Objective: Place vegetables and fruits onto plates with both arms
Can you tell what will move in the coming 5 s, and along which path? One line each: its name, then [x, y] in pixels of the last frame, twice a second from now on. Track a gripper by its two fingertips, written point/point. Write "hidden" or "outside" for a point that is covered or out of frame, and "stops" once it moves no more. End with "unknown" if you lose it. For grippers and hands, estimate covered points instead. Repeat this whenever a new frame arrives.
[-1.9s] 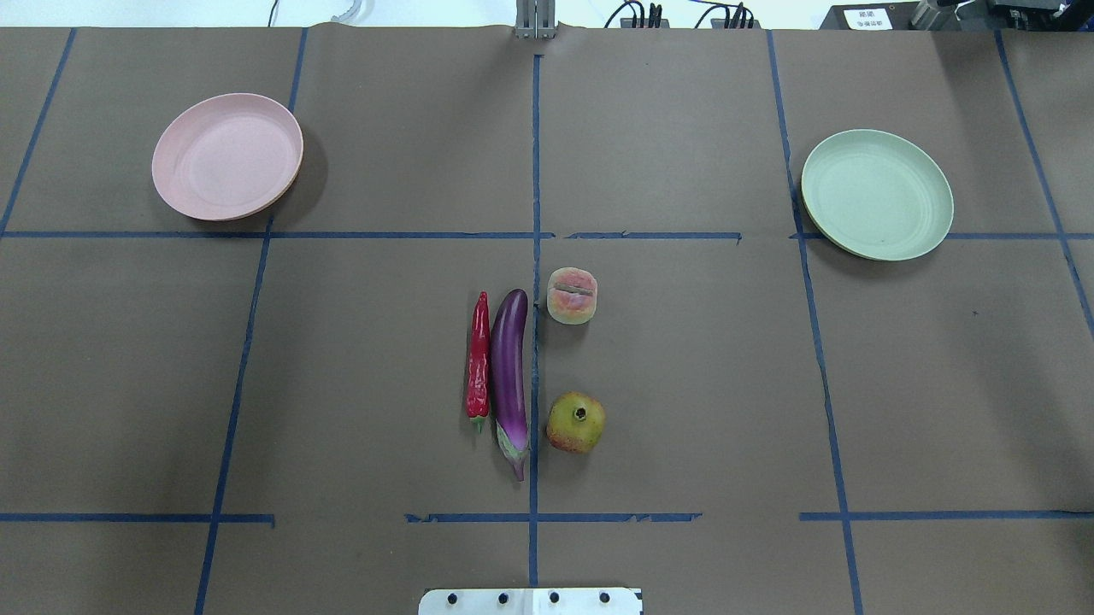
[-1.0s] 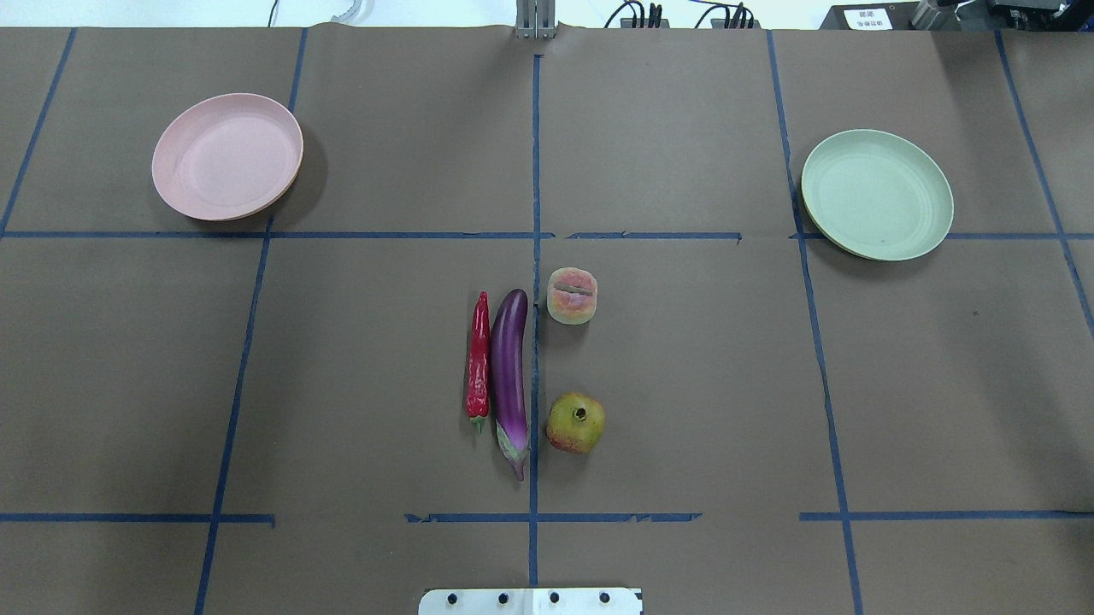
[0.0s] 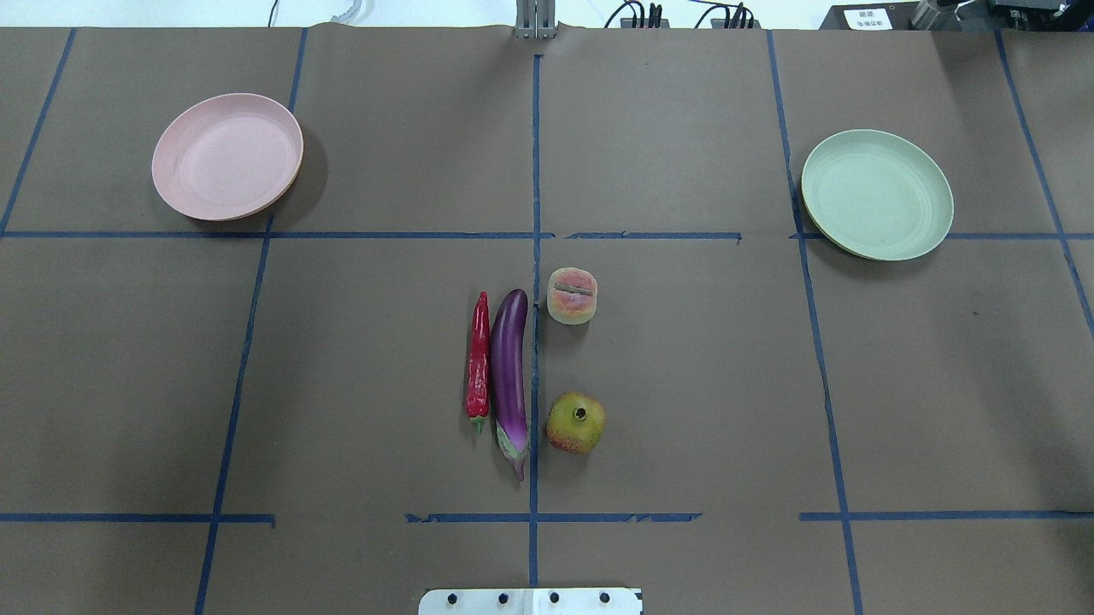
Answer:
green-red pomegranate: [576, 422] [576, 422] [576, 422] [576, 422] [576, 422] [582, 416] [631, 378] [806, 262] [917, 202] [934, 200] [923, 174]
robot's left gripper: outside outside outside outside outside outside outside [78, 274]/[128, 276] [292, 292]/[350, 295] [436, 372]/[501, 382] [481, 431]/[548, 443]
robot's right gripper: outside [1021, 307]/[1082, 302] [762, 308]/[827, 324] [575, 352]/[641, 377] [550, 381]/[613, 407] [550, 403]/[607, 424] [598, 357]/[649, 378] [772, 250]/[827, 256] [897, 188]/[951, 184] [909, 183]/[975, 178] [895, 184]/[961, 180]

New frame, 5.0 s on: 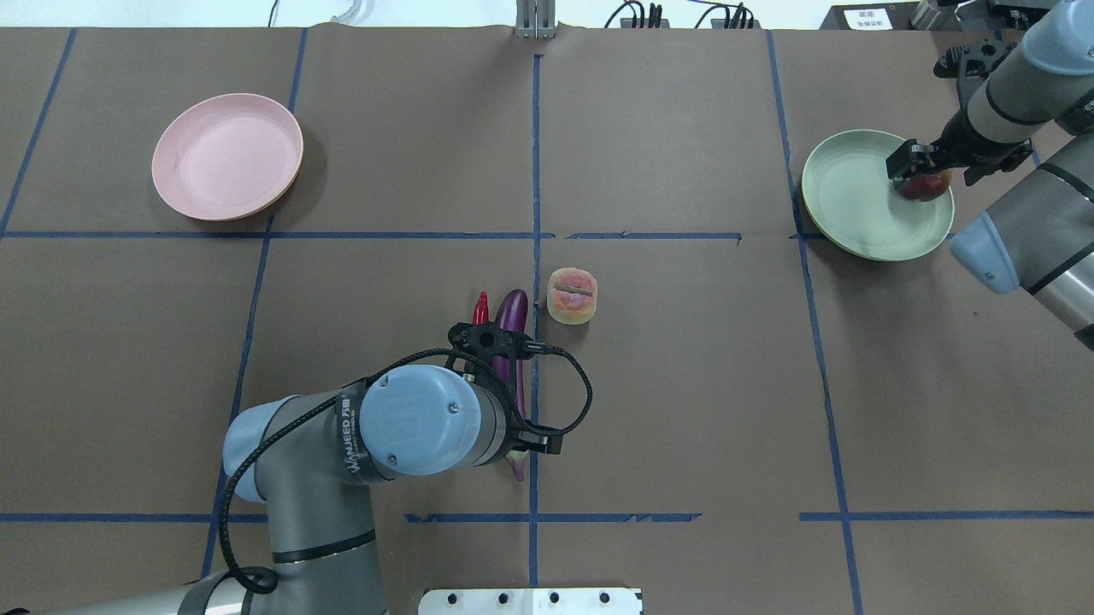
pink peach: [573, 296] [573, 296] [573, 296] [573, 296] [573, 296] [573, 296] [573, 296] [574, 294] [578, 287] [698, 258] [824, 227]
purple eggplant: [509, 379] [511, 379] [505, 350] [478, 268] [419, 188] [308, 113] [264, 98] [232, 94] [234, 110] stops
robot's left gripper: [481, 431]/[548, 443] [490, 433]/[547, 443] [498, 418]/[532, 423] [498, 347]/[518, 348] [415, 226]/[435, 223] [309, 165]/[329, 164] [262, 144]/[280, 145] [223, 139]/[241, 141] [216, 156]/[253, 159] [202, 185]/[258, 188] [336, 239]/[390, 232]
robot's right gripper: [895, 184]/[961, 180] [874, 181]/[940, 181] [820, 196]/[885, 203] [724, 231]/[787, 247] [616, 273]/[677, 301] [562, 282]/[619, 318] [553, 286]/[607, 319] [548, 282]/[601, 314] [554, 278]/[597, 304] [652, 244]/[699, 266] [798, 224]/[848, 235]

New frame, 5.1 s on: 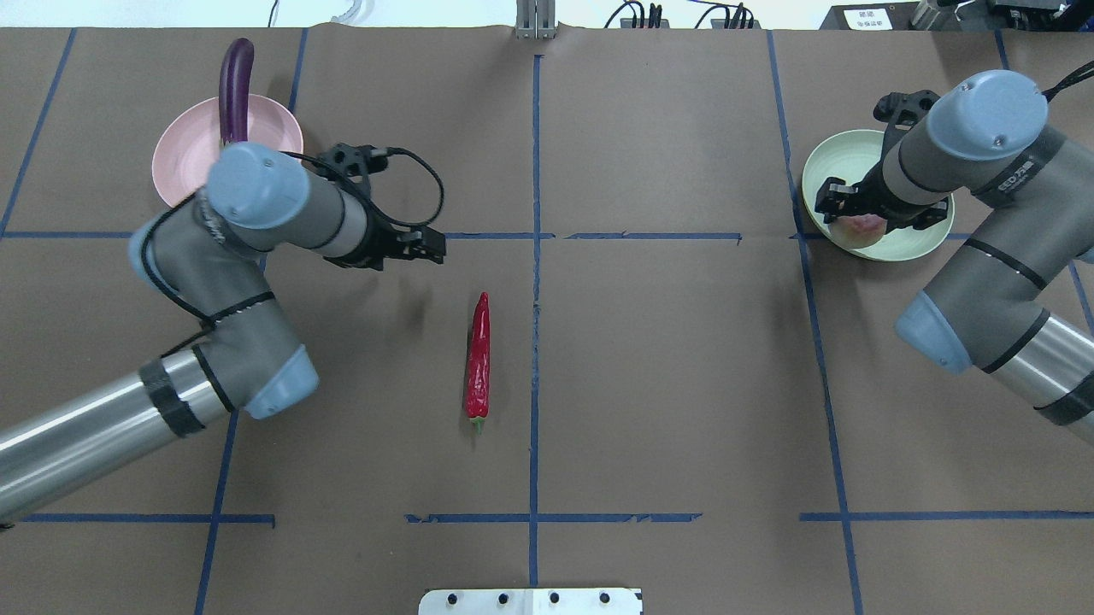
pink peach: [860, 219] [895, 208] [888, 219] stops
red chili pepper: [479, 362] [479, 362] [479, 362] [478, 362] [461, 343] [345, 183] [265, 137] [259, 138] [264, 147] stops
robot's left gripper: [384, 261]/[439, 254] [463, 299]/[526, 295] [458, 353]/[522, 355] [460, 381]/[511, 383] [468, 375]/[486, 375] [343, 218]/[361, 215] [252, 163]/[270, 162] [198, 142]/[248, 149] [150, 158]/[215, 162] outside/[39, 189] outside
robot's right gripper: [826, 218]/[877, 227] [867, 203]/[921, 209] [858, 199]/[924, 207] [858, 191]/[924, 204] [915, 249]/[982, 267] [961, 273]/[1031, 296] [963, 273]/[1032, 298] [962, 272]/[1031, 298] [985, 285]/[1055, 311] [1070, 293]/outside outside

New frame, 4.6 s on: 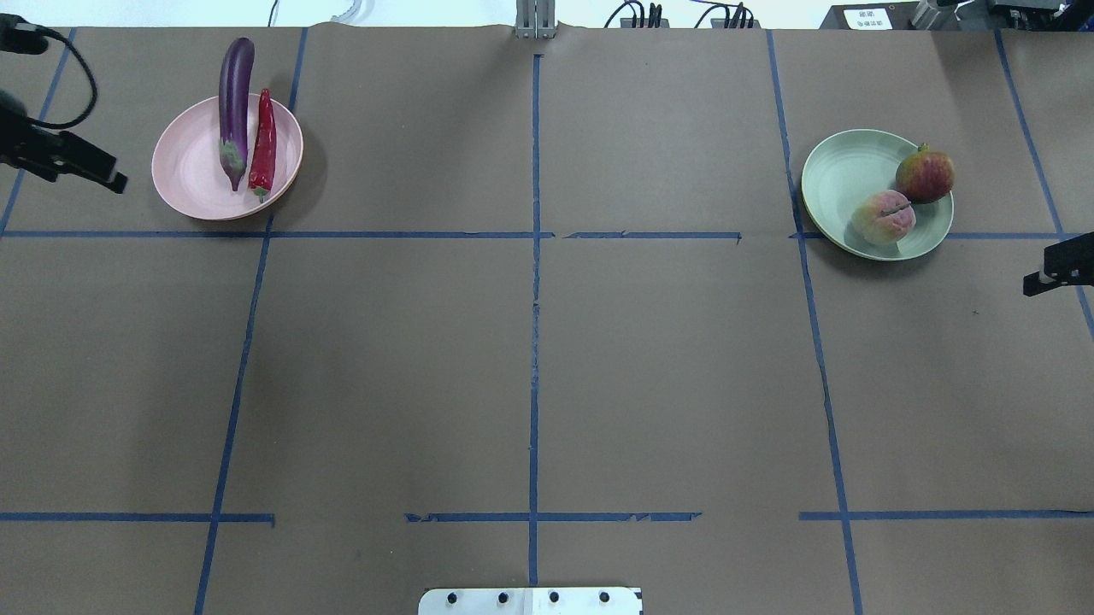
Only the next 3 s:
robot's right gripper: [1089, 296]/outside outside outside stops

